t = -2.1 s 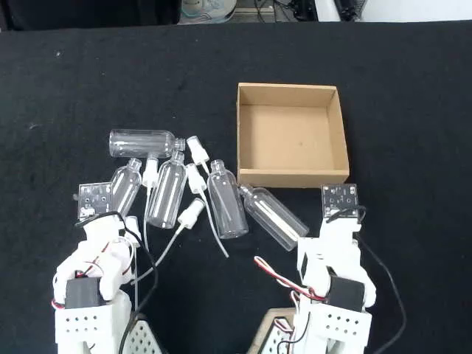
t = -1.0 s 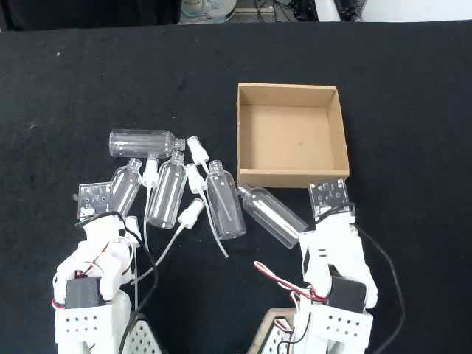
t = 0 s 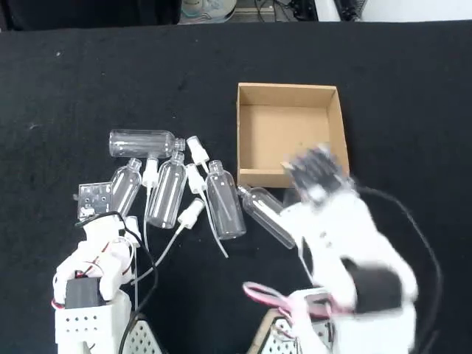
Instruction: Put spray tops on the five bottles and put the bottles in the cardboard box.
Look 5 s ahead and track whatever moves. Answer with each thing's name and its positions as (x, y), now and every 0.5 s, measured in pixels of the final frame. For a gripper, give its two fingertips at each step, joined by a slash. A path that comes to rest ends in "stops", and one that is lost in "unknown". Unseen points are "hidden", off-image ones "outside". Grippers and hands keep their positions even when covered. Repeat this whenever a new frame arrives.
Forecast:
clear plastic bottle: (274, 217) (274, 217) (274, 217) (287, 224) (309, 234) (313, 237) (312, 238) (303, 226) (282, 196) (261, 166) (261, 171)
right gripper: (287, 192)/(302, 186) (255, 204)/(283, 190) (256, 216)/(285, 199) (270, 221)/(297, 206) (293, 224)/(319, 214) (296, 225)/(322, 215) (295, 225)/(320, 214) (285, 213)/(312, 201) (260, 180)/(294, 168) (236, 147)/(276, 136) (236, 156)/(275, 143)

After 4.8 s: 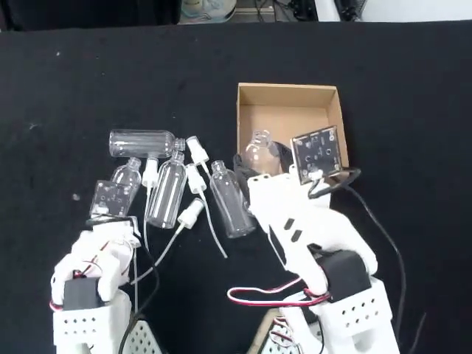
clear plastic bottle: (262, 170) (261, 171) (260, 171) (259, 173) (259, 173) (259, 173) (259, 173) (259, 173) (257, 174) (248, 179) (238, 184)
clear plastic bottle: (121, 192) (116, 191) hidden hidden (115, 190) stops
white spray top: (134, 254) (134, 254) (133, 254) (133, 254) (132, 255) (130, 256) (124, 250) (101, 219) (87, 201) hidden hidden
left gripper: (117, 220)/(124, 221) (105, 216)/(123, 220) (112, 219)/(138, 220) (119, 222)/(144, 223) (123, 225)/(145, 225) (123, 227)/(142, 227) (119, 222)/(135, 222) (98, 191)/(116, 192) (51, 181)/(62, 181) (0, 202)/(1, 198) (0, 213)/(1, 206)
right gripper: (237, 155)/(276, 142) (235, 157)/(274, 145) (235, 158)/(274, 145) (234, 161)/(272, 149) (234, 162)/(272, 150) (234, 162)/(272, 150) (234, 162)/(272, 150) (234, 162)/(272, 150) (232, 163)/(270, 150) (223, 170)/(260, 155) (212, 178)/(249, 161)

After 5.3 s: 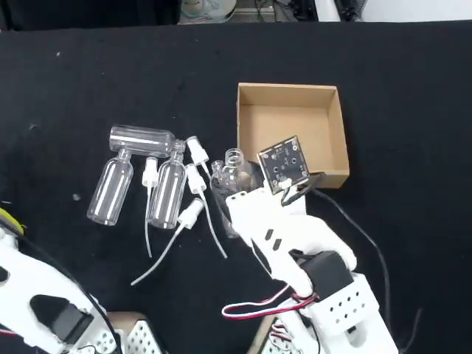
clear plastic bottle: (238, 184) (238, 184) (228, 185) (193, 186) stops
white spray top: hidden hidden hidden (52, 144) (111, 107) (148, 90) (157, 107) (172, 130) (187, 153) (190, 160) (189, 164)
left gripper: (0, 212)/(0, 205) (0, 210)/(0, 203) (0, 192)/(0, 187) (46, 113)/(65, 110) (95, 79)/(120, 74) (127, 64)/(156, 58) (138, 81)/(169, 76) (157, 102)/(191, 102) (175, 123)/(212, 128) (174, 116)/(210, 123) (167, 102)/(203, 111)
right gripper: (212, 178)/(249, 161) (212, 178)/(249, 161) (203, 181)/(238, 162) (166, 182)/(199, 157) stops

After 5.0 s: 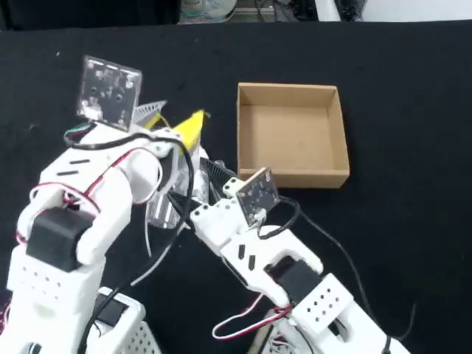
clear plastic bottle: (193, 186) (193, 186) (230, 162) (272, 121) (267, 101) (261, 98) (260, 100) (259, 103) stops
white spray top: (189, 164) (189, 164) (229, 138) (277, 93) (272, 75) (265, 74) (263, 77) (261, 81) stops
left gripper: (167, 102)/(203, 111) (146, 128)/(184, 140) (105, 138)/(137, 142) (104, 168)/(126, 166) (108, 176)/(129, 172) stops
right gripper: (166, 182)/(199, 157) (166, 182)/(199, 157) (206, 154)/(242, 136) (251, 102)/(290, 95) (250, 84)/(285, 78) (245, 83)/(279, 78) (244, 84)/(278, 79) (243, 85)/(277, 79) (242, 86)/(277, 80) stops

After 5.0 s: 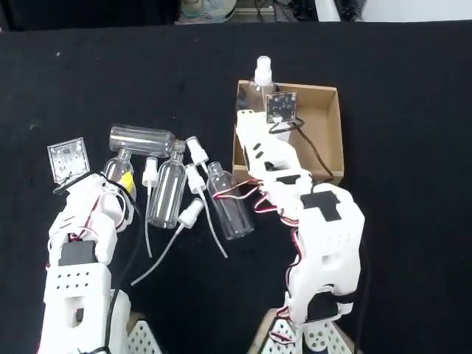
clear plastic bottle: (260, 105) (260, 105) (260, 105) (260, 105) (260, 105) (260, 105) (263, 107) (271, 111) stops
white spray top: (263, 84) (263, 86) (263, 87) (263, 87) (263, 87) (263, 87) (267, 89) (277, 94) stops
cardboard box: (288, 135) (288, 135) (288, 135) (288, 135) (288, 135) (288, 135) (292, 136) (302, 140) stops
right gripper: (240, 88)/(279, 83) (242, 87)/(279, 83) (244, 89)/(281, 85) (263, 111)/(297, 107) (300, 126)/(330, 124) (332, 128)/(356, 129) (335, 134)/(353, 134) (348, 140)/(361, 142) (343, 125)/(360, 126) (338, 111)/(358, 111) (304, 127)/(319, 125)

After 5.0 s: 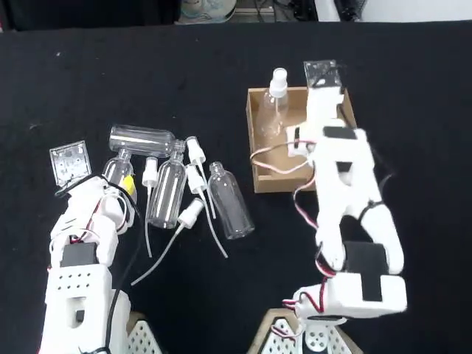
clear plastic bottle: (230, 202) (230, 202) (230, 202) (230, 202) (230, 202) (230, 202) (230, 202) (229, 204) (227, 207) (230, 210) (322, 190)
right gripper: (304, 127)/(319, 125) (288, 122)/(301, 121) (281, 123)/(295, 121) (274, 124)/(288, 122) (277, 130)/(291, 128) (247, 156)/(269, 148) (220, 174)/(248, 162) (204, 188)/(235, 174) (204, 198)/(236, 184) (208, 196)/(237, 184) (307, 171)/(339, 169)

